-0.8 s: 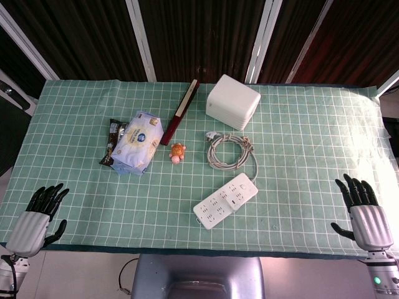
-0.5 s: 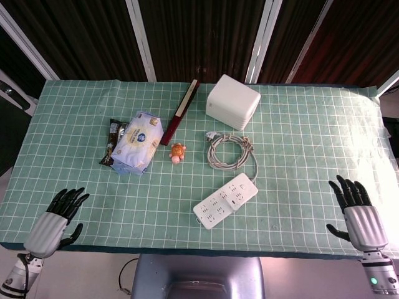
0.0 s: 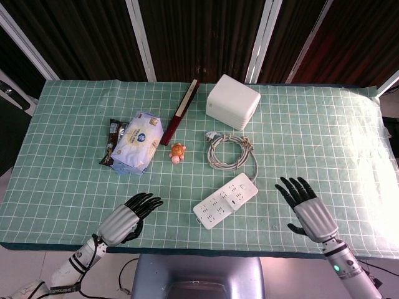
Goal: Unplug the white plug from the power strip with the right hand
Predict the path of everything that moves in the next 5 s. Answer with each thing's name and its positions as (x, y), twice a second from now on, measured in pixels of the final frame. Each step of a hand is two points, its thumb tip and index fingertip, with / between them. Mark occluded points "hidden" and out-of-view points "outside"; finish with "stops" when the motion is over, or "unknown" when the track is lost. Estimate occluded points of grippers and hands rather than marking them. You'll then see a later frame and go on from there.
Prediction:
left robot hand: (142, 221)/(163, 202) (173, 228)/(194, 211) (187, 236)/(208, 219) (194, 234)/(214, 219) (195, 235)/(215, 219) (196, 235)/(215, 220) (194, 236)/(214, 220) stops
right robot hand: (288, 225)/(276, 186) (269, 217)/(252, 179) (261, 209)/(241, 175) (254, 212)/(233, 179) (244, 215)/(223, 187) (236, 215)/(218, 192) (233, 214)/(220, 197) (234, 213)/(223, 199) (235, 212)/(225, 199) stops

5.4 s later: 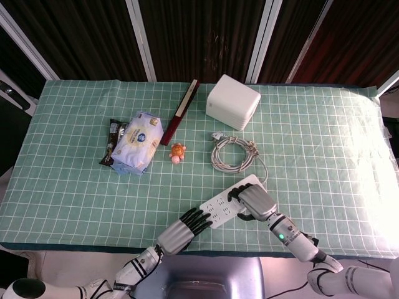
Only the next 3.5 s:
white plug adapter: (240, 202) (240, 202) (239, 202) (247, 202) hidden hidden (288, 216) (288, 216)
left robot hand: (192, 239)/(212, 222) (193, 239)/(213, 223) (194, 240)/(214, 224) (192, 236)/(213, 219) (175, 219)/(194, 200) (158, 209)/(175, 189) (127, 210)/(139, 187) (87, 214)/(94, 186)
right robot hand: (238, 215)/(229, 200) (237, 214)/(230, 199) (235, 216)/(229, 199) (243, 212)/(236, 196) (277, 217)/(269, 203) (294, 218)/(283, 202) (313, 220)/(305, 189) (337, 225)/(341, 181)

